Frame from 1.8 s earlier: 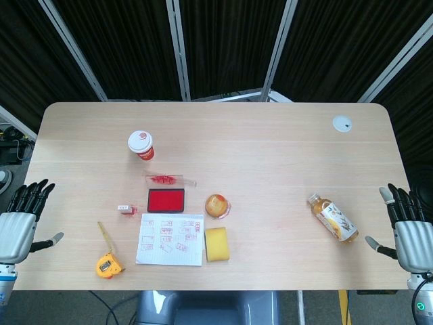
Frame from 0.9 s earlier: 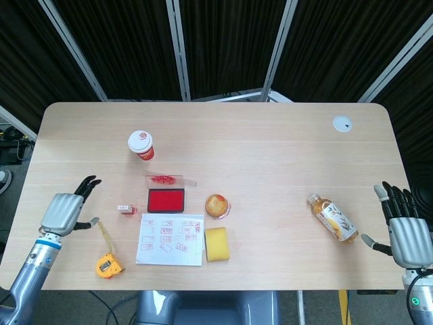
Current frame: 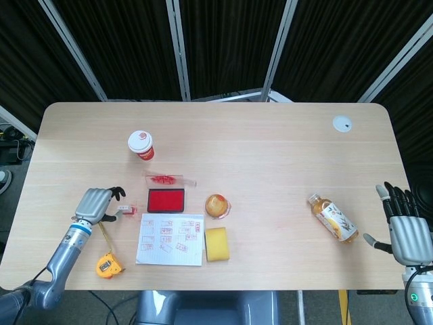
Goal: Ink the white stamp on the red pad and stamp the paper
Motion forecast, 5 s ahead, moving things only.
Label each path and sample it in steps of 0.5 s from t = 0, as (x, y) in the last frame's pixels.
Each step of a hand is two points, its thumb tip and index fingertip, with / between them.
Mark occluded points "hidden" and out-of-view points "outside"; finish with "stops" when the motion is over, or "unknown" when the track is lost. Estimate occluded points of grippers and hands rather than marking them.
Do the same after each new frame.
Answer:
small white stamp: (125, 209) (126, 209) (126, 209) (126, 208) (142, 202) (157, 198) (160, 199) (161, 201) (163, 202) stops
left robot hand: (122, 212)/(119, 200) (125, 211)/(121, 202) (127, 211)/(122, 204) (127, 210)/(122, 203) (144, 204)/(138, 197) (159, 199)/(154, 193) (162, 201)/(157, 194) (163, 202)/(159, 196) (165, 203)/(160, 197) stops
right robot hand: (365, 235)/(378, 186) (365, 234)/(378, 185) (365, 234)/(378, 185) (365, 234)/(379, 184) (368, 232)/(384, 183) (374, 230)/(392, 181) (377, 229)/(396, 180) stops

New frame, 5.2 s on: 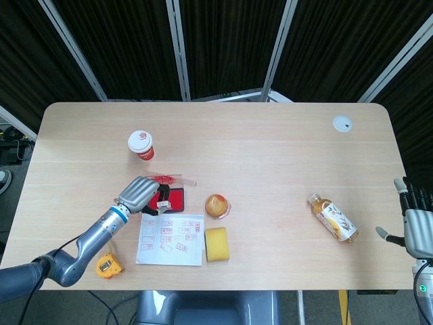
small white stamp: (164, 205) (163, 238) (161, 254) (159, 256) (158, 256) (158, 256) (158, 256) (158, 254) (158, 244) (139, 222) (127, 211)
left robot hand: (166, 208)/(161, 200) (164, 241)/(160, 233) (162, 257)/(157, 250) (160, 259)/(155, 252) (159, 259)/(154, 252) (158, 259)/(154, 252) (159, 259)/(154, 253) (159, 257)/(153, 250) (159, 247)/(152, 240) (141, 225)/(134, 218) (129, 214)/(122, 207)

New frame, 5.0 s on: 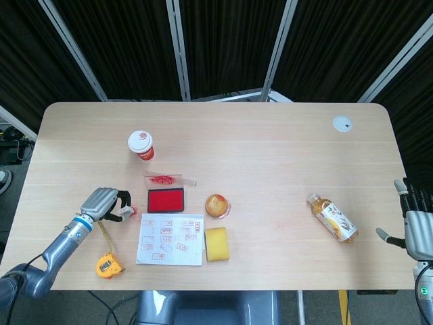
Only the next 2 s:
left robot hand: (129, 214)/(122, 207) (127, 213)/(120, 207) (126, 217)/(124, 204) (122, 218)/(127, 196) (100, 220)/(97, 178)

